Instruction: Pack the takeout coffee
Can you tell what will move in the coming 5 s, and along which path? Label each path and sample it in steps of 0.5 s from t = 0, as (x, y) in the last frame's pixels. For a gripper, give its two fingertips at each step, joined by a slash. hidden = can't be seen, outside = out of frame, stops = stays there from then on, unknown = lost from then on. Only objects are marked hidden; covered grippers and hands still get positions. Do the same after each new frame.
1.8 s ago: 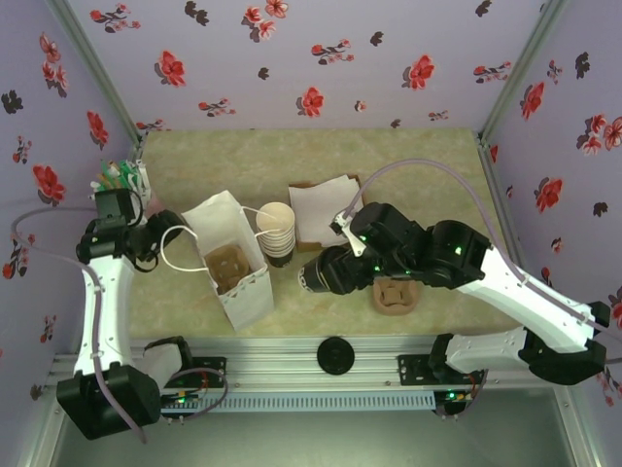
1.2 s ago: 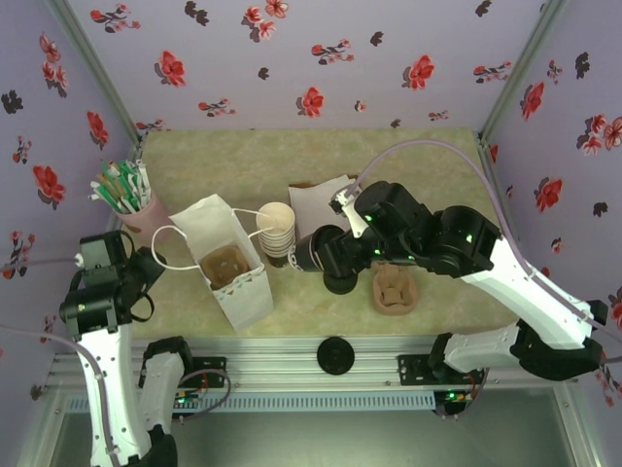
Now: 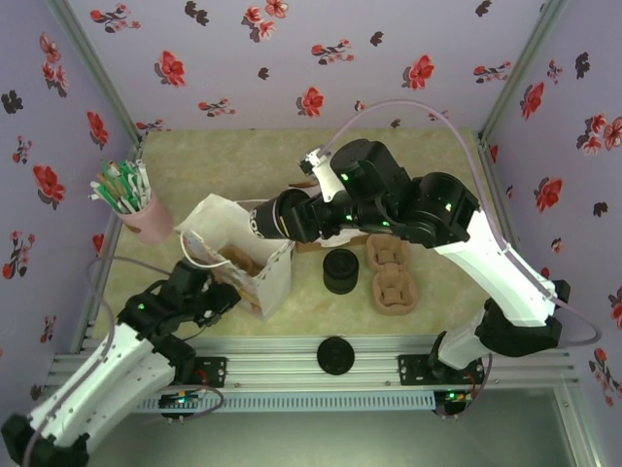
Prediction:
black lidded coffee cup: (279, 216) (265, 218) (252, 221) (252, 233) (255, 238) (258, 241) (265, 246) (275, 253) (286, 260) (289, 266) (290, 270)
white paper bag with handles: (239, 256) (241, 256) (243, 256) (243, 256) (243, 256) (243, 256) (250, 260) (259, 265) (269, 270) stops
robot's left gripper: (231, 304)/(238, 298) (236, 301)/(247, 292) (202, 276)/(215, 268) (144, 206)/(168, 197) (170, 193)/(183, 183) (190, 222)/(200, 215) (203, 246)/(212, 240) (218, 252)/(227, 246) (231, 246)/(239, 241) (229, 244)/(239, 238) (214, 242)/(229, 231)
robot's right gripper: (288, 219)/(311, 204) (272, 218)/(295, 204) (255, 221)/(277, 207) (251, 231)/(273, 216) (252, 237)/(274, 221) (253, 242)/(274, 226) (255, 248)/(276, 231) (265, 256)/(286, 238) (276, 260)/(297, 242) (280, 266)/(300, 247) (279, 274)/(298, 255)

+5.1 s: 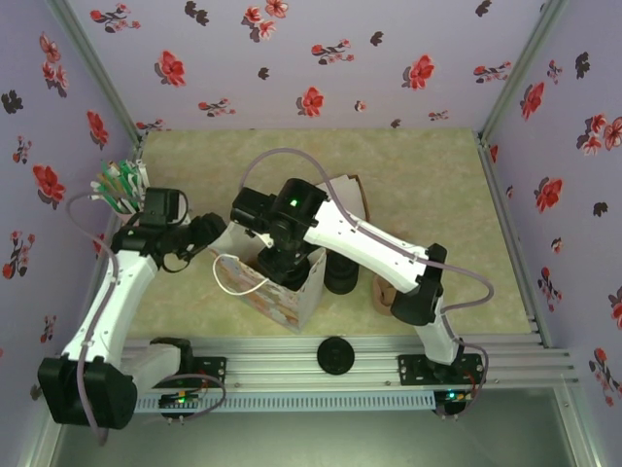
robot's left gripper: (205, 243)/(223, 230) (189, 265)/(205, 252) (209, 293)/(220, 285) (219, 287)/(230, 279) (216, 284)/(228, 275) (198, 287)/(220, 271) (187, 294)/(216, 273) stops
robot's right gripper: (279, 275)/(297, 256) (278, 277)/(296, 258) (279, 280)/(297, 260) (285, 286)/(301, 266) (283, 287)/(299, 268) (280, 286)/(297, 267) stops

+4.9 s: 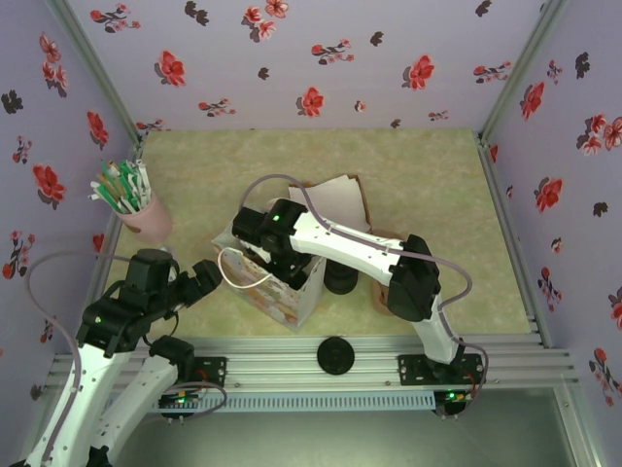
robot's left gripper: (186, 294)/(216, 273) (186, 294)/(216, 273) (187, 294)/(216, 273) (186, 293)/(216, 272) (186, 294)/(216, 272) (186, 293)/(216, 272) (186, 293)/(216, 272) (186, 293)/(216, 272) (182, 283)/(212, 263) (177, 278)/(207, 258) (168, 269)/(199, 250)
robot's right gripper: (279, 289)/(295, 271) (279, 289)/(295, 271) (278, 289)/(295, 272) (277, 289)/(294, 272) (276, 289)/(294, 271) (274, 290)/(294, 270) (272, 289)/(295, 266) (268, 285)/(295, 260) (266, 276)/(295, 250) (264, 265)/(295, 239) (266, 247)/(299, 221)

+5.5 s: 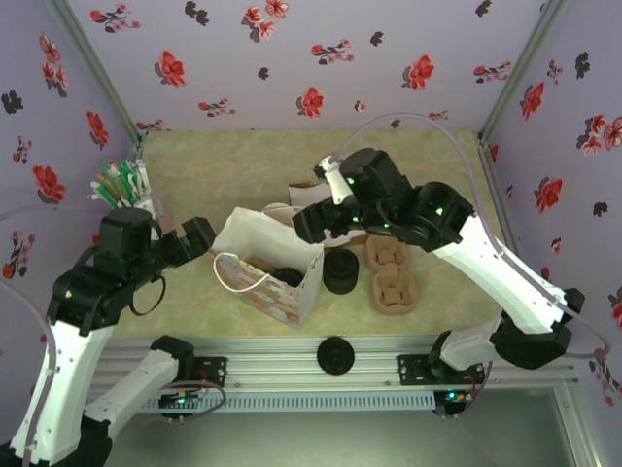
robot's left gripper: (173, 245)/(207, 228) (173, 213)/(210, 198) (119, 200)/(145, 183) (81, 195)/(100, 177) (92, 155)/(105, 145) (97, 169)/(109, 162) (100, 168)/(101, 168) (86, 170)/(106, 159) (92, 179)/(112, 165) (87, 182)/(104, 170) (98, 181)/(108, 174)
robot's right gripper: (298, 221)/(329, 204) (326, 188)/(349, 186) (321, 176)/(336, 179) (332, 184)/(347, 188) (332, 189)/(346, 194) stops

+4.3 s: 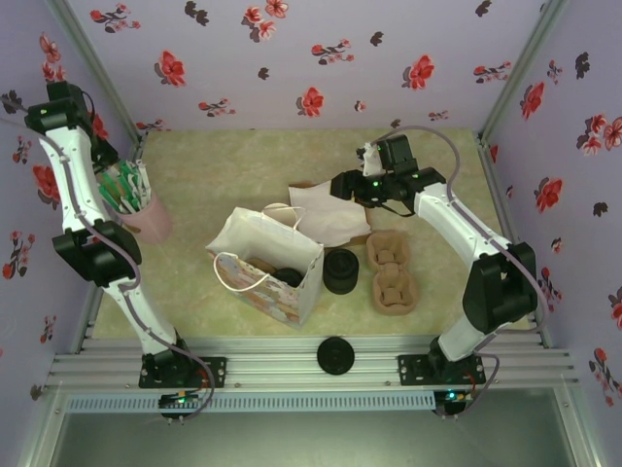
green wrapped straw: (128, 195) (128, 195) (128, 195) (128, 195) (128, 195) (128, 195) (128, 195) (128, 195) (128, 195) (123, 188) (112, 152)
robot's left gripper: (87, 181)/(105, 168) (93, 183)/(109, 172) (101, 179)/(105, 176) (98, 174)/(98, 173) (97, 171)/(99, 170) (108, 177)/(120, 170) (103, 178)/(115, 172) (99, 172)/(111, 165) (107, 171)/(107, 171) (98, 163)/(98, 163) (61, 133)/(61, 133)

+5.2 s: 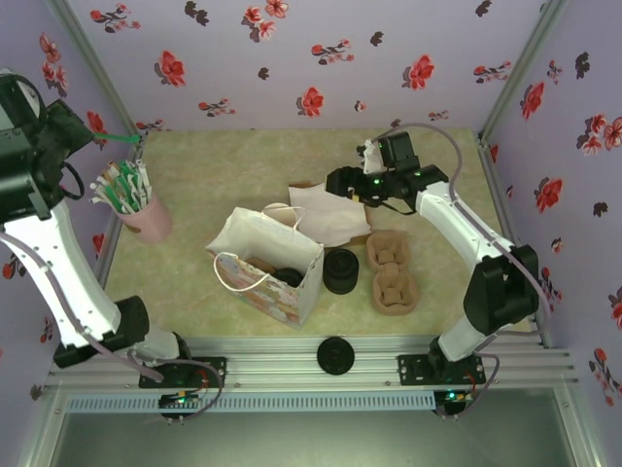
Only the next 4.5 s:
green wrapped straw: (110, 137) (199, 140) (241, 214) (223, 239) (230, 240) (255, 251) hidden hidden hidden hidden
robot's left gripper: (64, 123)/(64, 123) (153, 127)/(153, 127) (195, 197)/(195, 197) (180, 223)/(180, 223) (203, 213)/(203, 213) (251, 216)/(254, 217) (242, 215)/(280, 224) (211, 209)/(248, 203) (210, 217)/(245, 208) (210, 219)/(244, 210)
robot's right gripper: (327, 188)/(347, 195) (338, 186)/(366, 192) (353, 196)/(383, 202) (350, 203)/(380, 209) (349, 206)/(380, 211) (346, 206)/(378, 212) (335, 196)/(361, 199) (326, 201)/(343, 199) (326, 217)/(341, 213) (330, 215)/(337, 213)

